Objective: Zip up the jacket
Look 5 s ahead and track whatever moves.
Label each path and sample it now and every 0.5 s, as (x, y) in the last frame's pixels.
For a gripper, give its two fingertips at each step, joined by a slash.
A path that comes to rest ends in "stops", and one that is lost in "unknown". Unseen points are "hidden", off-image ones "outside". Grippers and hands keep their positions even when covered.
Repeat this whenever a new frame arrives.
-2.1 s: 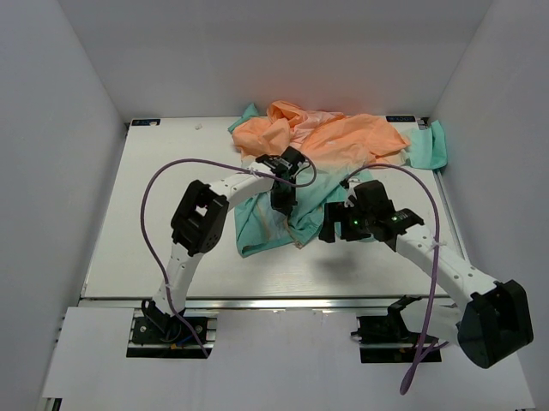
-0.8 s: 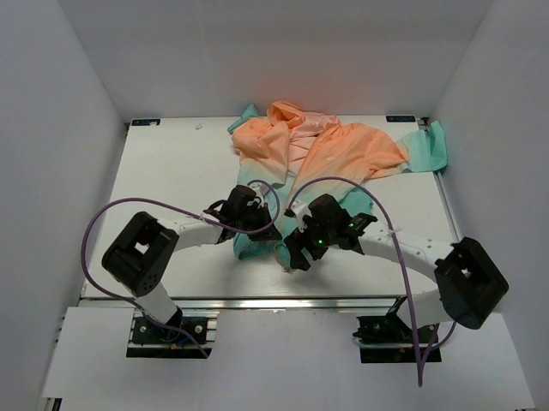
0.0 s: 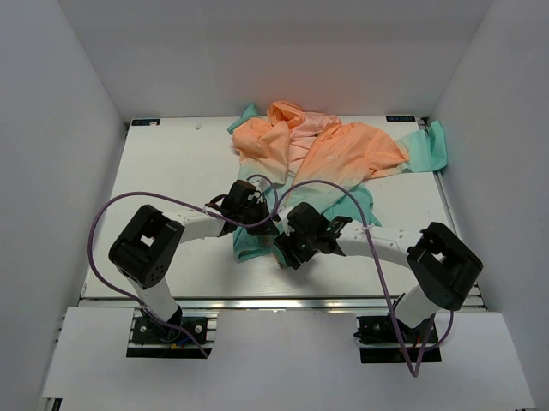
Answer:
robot's left gripper: (278, 232)/(278, 232) (278, 232)/(278, 232) (275, 233)/(275, 233) (279, 221)/(282, 220) (264, 215)/(287, 213) (262, 222)/(284, 219) (303, 235)/(303, 235) (324, 201)/(324, 201) (304, 205)/(311, 201) (264, 228)/(286, 225) (244, 244)/(265, 242)
robot's right gripper: (287, 263)/(299, 251) (284, 265)/(299, 252) (283, 260)/(293, 253) (288, 253)/(288, 253) (304, 231)/(304, 231) (300, 241)/(300, 241) (311, 259)/(311, 259) (323, 235)/(323, 235) (324, 244)/(324, 244) stops

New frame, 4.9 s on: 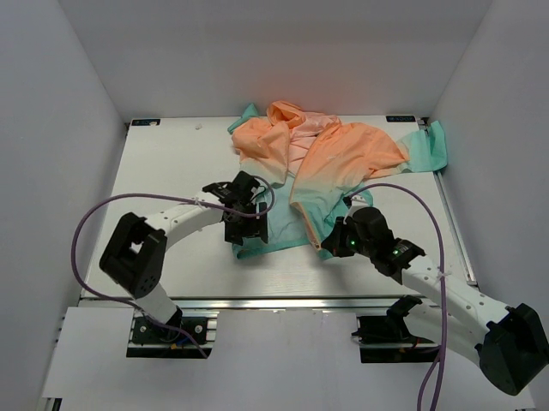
robot's left gripper: (244, 244)/(266, 241) (245, 238)/(264, 237) (246, 245)/(263, 245) (250, 244)/(259, 244) (253, 236)/(254, 236) (253, 241)/(255, 241) (251, 247)/(257, 247) (250, 247)/(258, 247) (257, 245)/(257, 245) (277, 210)/(277, 210) (285, 209)/(285, 209)
robot's right gripper: (323, 243)/(323, 243) (324, 244)/(324, 244) (326, 244)/(326, 244) (327, 246)/(327, 246) (328, 248)/(328, 248) (328, 249)/(328, 249) (328, 250)/(328, 250) (328, 251)/(328, 251) (326, 252)/(326, 252) (306, 226)/(306, 226) (299, 212)/(299, 212)

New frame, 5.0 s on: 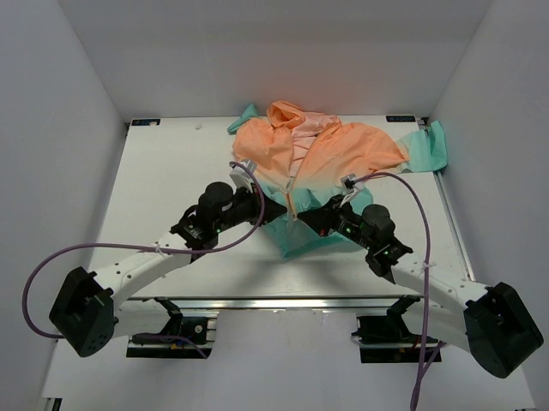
robot's right gripper: (299, 213)/(299, 213) (296, 210)/(296, 210) (301, 200)/(301, 200) (304, 208)/(304, 208) (302, 206)/(302, 206) (303, 203)/(303, 203) stops

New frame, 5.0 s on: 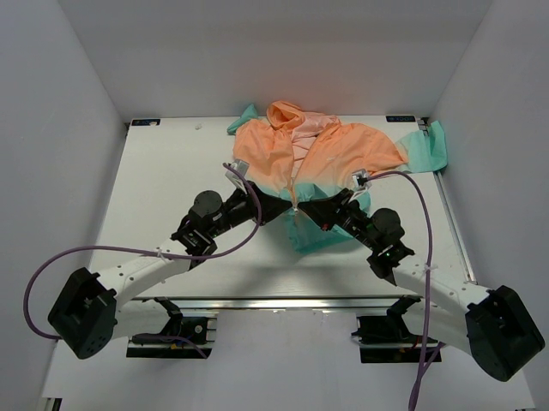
robot's left gripper: (291, 203)/(291, 203) (290, 203)/(290, 203) (287, 201)/(287, 201) (288, 202)/(288, 202) (290, 202)/(290, 202) (293, 208)/(293, 208) (287, 213)/(287, 213) (284, 217)/(284, 217) (280, 217)/(280, 217) (281, 222)/(281, 222) (281, 225)/(281, 225)
robot's right gripper: (299, 202)/(299, 202) (301, 199)/(301, 199) (301, 202)/(301, 202) (300, 203)/(300, 203) (299, 200)/(299, 200) (297, 200)/(297, 200) (297, 202)/(297, 202) (294, 206)/(295, 205) (295, 215)/(309, 208) (291, 244)/(305, 224) (286, 244)/(294, 228)

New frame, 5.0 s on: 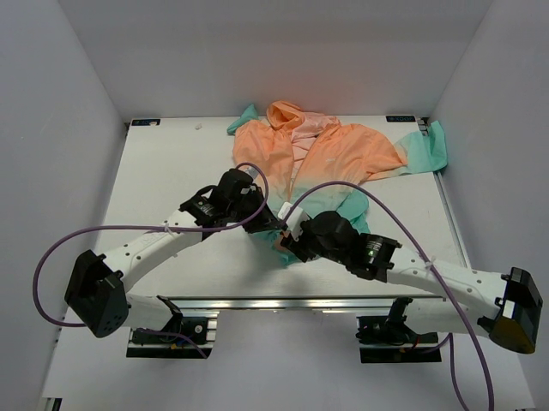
robot's left gripper: (281, 226)/(281, 226) (283, 226)/(283, 226) (282, 227)/(282, 227) (282, 227)/(282, 227) (283, 227)/(283, 227) (281, 229)/(281, 229) (279, 233)/(279, 233) (279, 236)/(279, 236) stops
robot's right gripper: (285, 244)/(293, 229) (282, 237)/(285, 231) (281, 234)/(285, 226) (282, 235)/(287, 228) (285, 232)/(285, 231) (284, 235)/(284, 235) (287, 231)/(287, 231) (284, 233)/(284, 233) (291, 241)/(298, 224) (282, 247)/(287, 229) (279, 246)/(284, 229)

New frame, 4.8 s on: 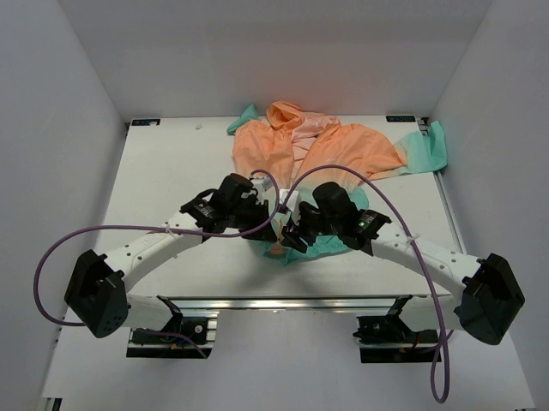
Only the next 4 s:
orange and teal jacket: (320, 172) (320, 172) (320, 172) (320, 172) (319, 174) (311, 188) (308, 193) stops
robot's left gripper: (276, 239)/(276, 239) (276, 239)/(276, 239) (276, 239)/(276, 239) (277, 238)/(277, 238) (273, 250)/(273, 250) (260, 281)/(260, 281) (256, 293)/(256, 293) (245, 298)/(258, 296) (227, 226)/(256, 221)
robot's right gripper: (281, 243)/(286, 225) (279, 242)/(280, 237) (279, 239)/(279, 239) (282, 232)/(282, 232) (287, 217)/(287, 217) (291, 184)/(291, 184) (304, 122)/(304, 122) (299, 119)/(319, 110) (350, 118)/(379, 118)

